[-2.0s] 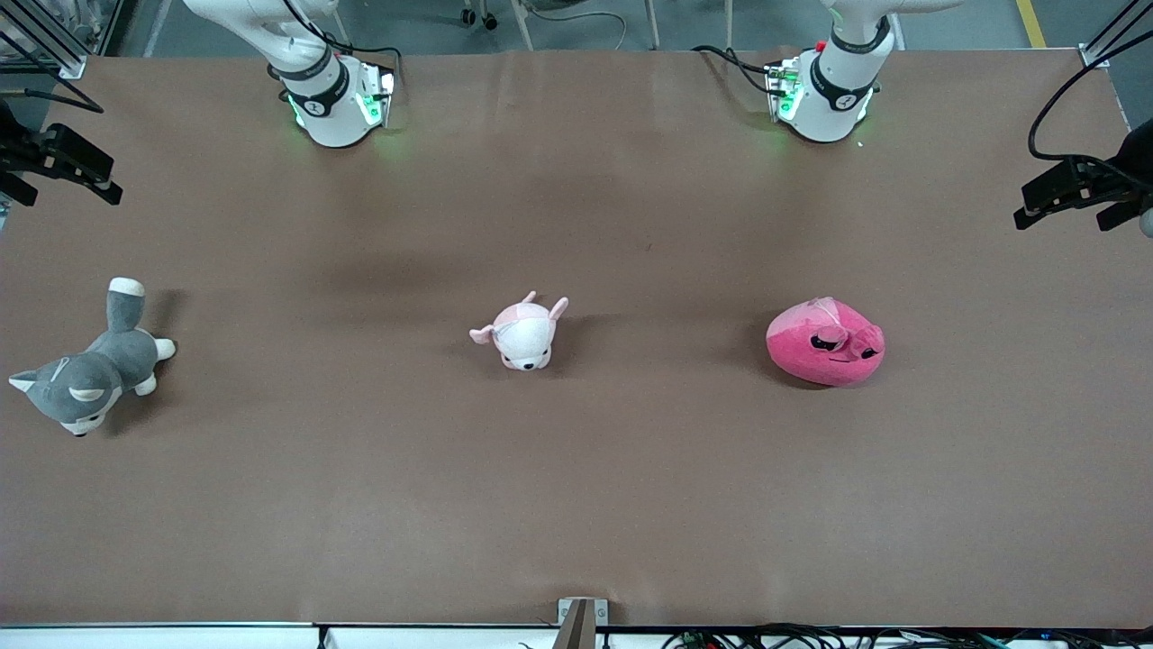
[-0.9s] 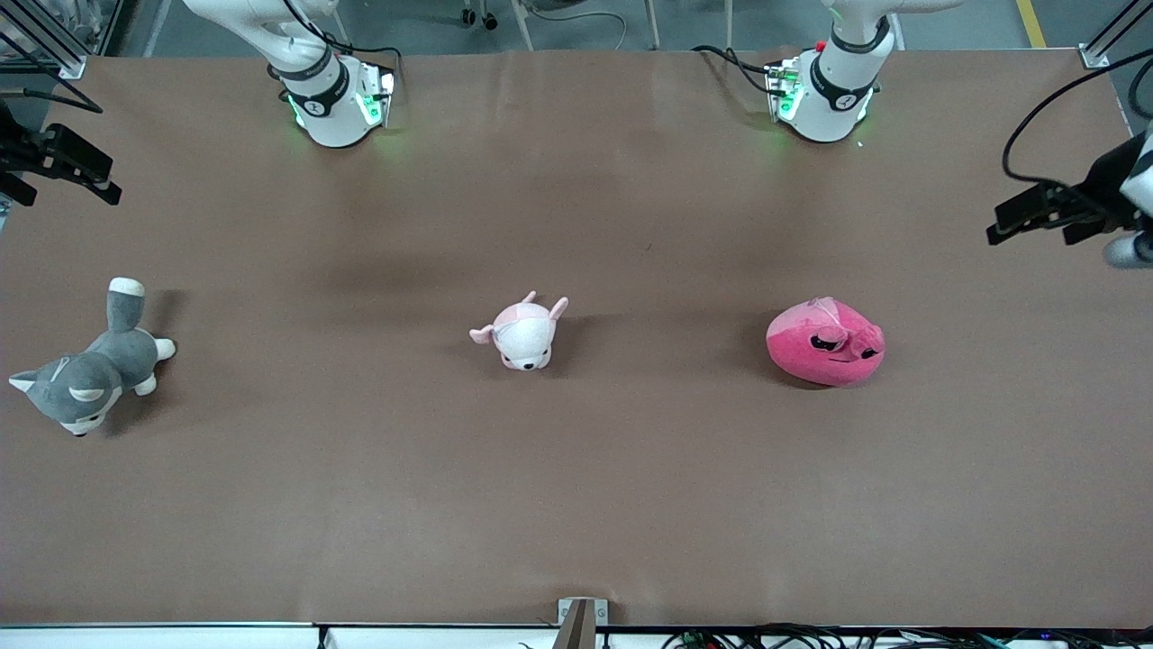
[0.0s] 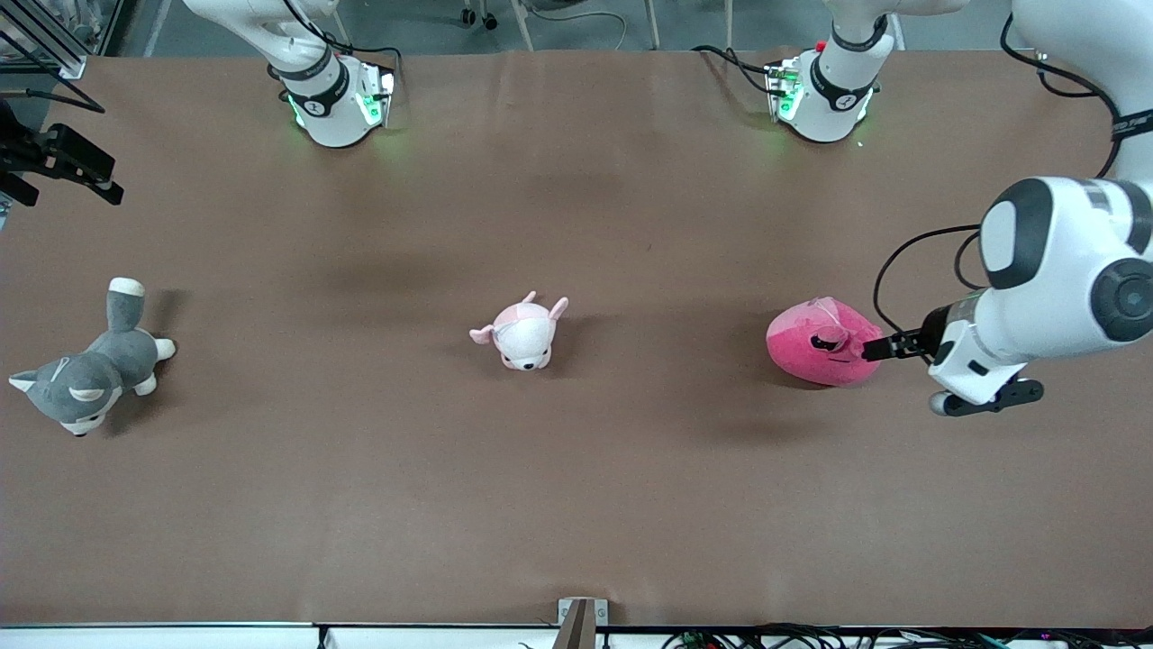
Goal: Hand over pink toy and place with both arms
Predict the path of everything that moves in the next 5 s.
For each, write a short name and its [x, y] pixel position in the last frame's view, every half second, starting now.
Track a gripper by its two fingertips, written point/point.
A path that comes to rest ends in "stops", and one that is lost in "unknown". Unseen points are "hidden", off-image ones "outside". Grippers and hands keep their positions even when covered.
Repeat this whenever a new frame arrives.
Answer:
bright pink round plush toy: [825, 343] [825, 343] [827, 343] [829, 343] [843, 341] [780, 324] [673, 269] [565, 229] [523, 202] stops
robot's left gripper: [870, 353]/[925, 342] [856, 343]/[908, 331] [861, 339]/[900, 329] [867, 342]/[882, 337] [869, 325]/[875, 323] [811, 289]/[818, 286] [689, 231]/[696, 228] [567, 188]/[574, 186] [522, 159]/[529, 159] stops
robot's right gripper: [38, 199]/[117, 198] [38, 199]/[117, 198] [37, 199]/[116, 198] [38, 197]/[117, 196] [38, 197]/[117, 196] [38, 197]/[117, 197] [63, 264]/[131, 268] [147, 263]/[197, 290] [293, 215]/[331, 262] [401, 180]/[429, 232] [450, 162]/[477, 212]

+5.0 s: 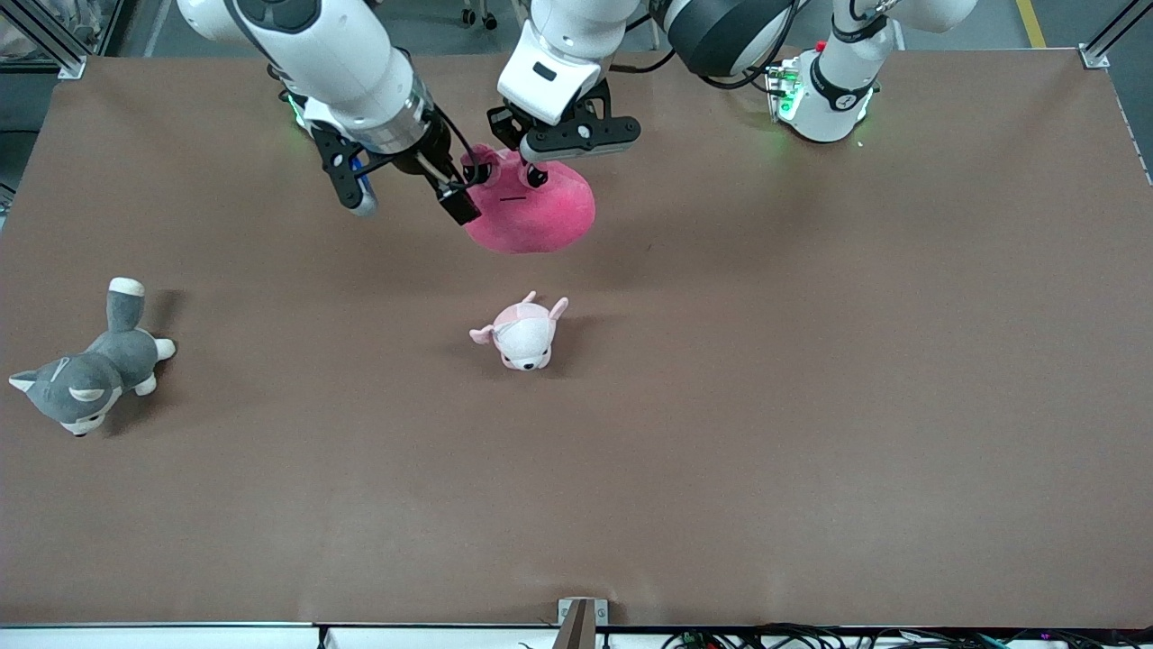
bright pink round plush toy: [528, 204] [526, 204] [523, 205] [478, 229] [391, 279] [356, 309] [342, 321] [337, 328] stops
robot's left gripper: [522, 162]/[530, 161] [522, 162]/[530, 161] [523, 162]/[530, 161] [512, 162]/[538, 159] [564, 148]/[633, 138] [822, 121]/[899, 114] [1002, 121]/[1081, 121] [1006, 160]/[1085, 159] [1014, 184]/[1094, 183] stops
robot's right gripper: [448, 163]/[474, 214] [472, 163]/[491, 196] [483, 176]/[487, 183] [465, 189]/[469, 196] [365, 254]/[368, 260] [313, 290]/[315, 296] [296, 304]/[301, 315] [247, 302]/[277, 330] [149, 327]/[203, 336] [73, 297]/[142, 298] [67, 297]/[139, 296]

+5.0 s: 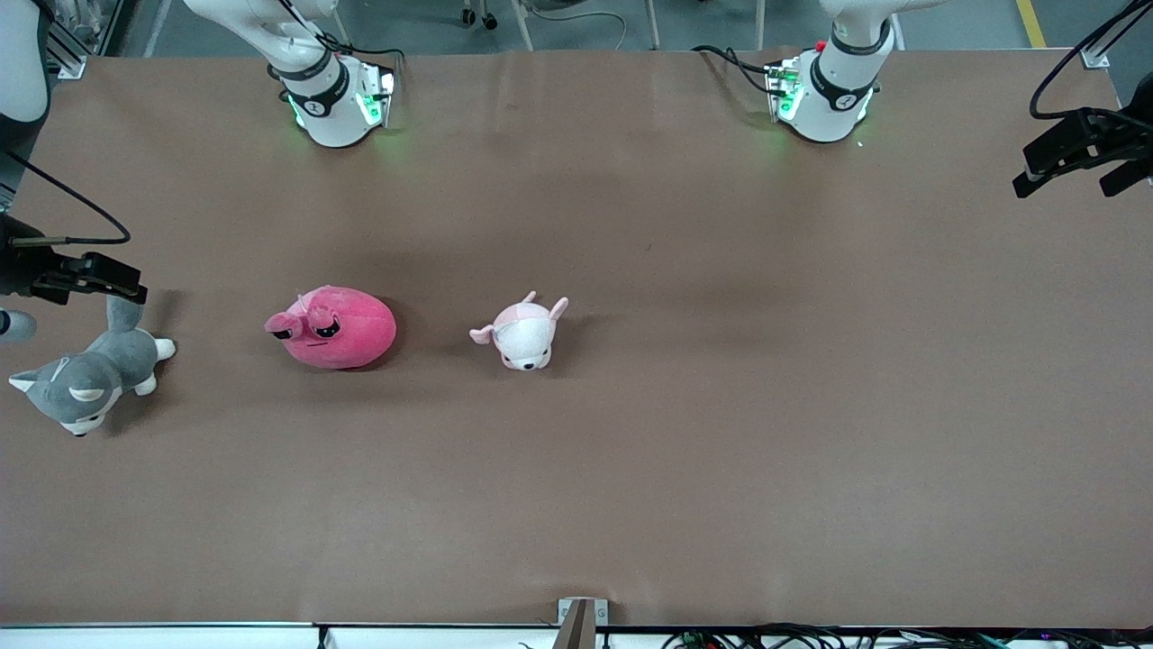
robot's left gripper: [1020, 191]/[1100, 189] [1018, 205]/[1096, 202] [1016, 208]/[1097, 204] [1002, 214]/[1082, 211] [993, 212]/[1071, 209] [989, 196]/[1065, 193] [994, 205]/[1071, 202] stops
robot's right gripper: [67, 297]/[140, 296] [93, 272]/[165, 269] [71, 229]/[146, 226] [57, 202]/[135, 199] [57, 201]/[134, 197] [56, 201]/[134, 197] [56, 201]/[134, 197] [55, 200]/[133, 197] [46, 179]/[125, 177] stops

